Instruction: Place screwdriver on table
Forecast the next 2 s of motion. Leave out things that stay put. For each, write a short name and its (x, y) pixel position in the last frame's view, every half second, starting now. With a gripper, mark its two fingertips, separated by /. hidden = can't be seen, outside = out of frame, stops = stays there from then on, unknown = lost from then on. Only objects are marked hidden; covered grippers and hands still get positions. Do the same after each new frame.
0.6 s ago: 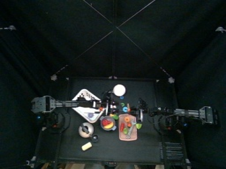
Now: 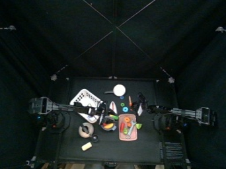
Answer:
screwdriver with orange handle: (130, 101) (134, 96) (131, 97) (129, 98) (128, 99)
robot's right gripper: (129, 107)/(131, 104) (132, 103)/(134, 101) (129, 103)/(132, 101) (129, 103)/(134, 101) (129, 103)/(134, 100)

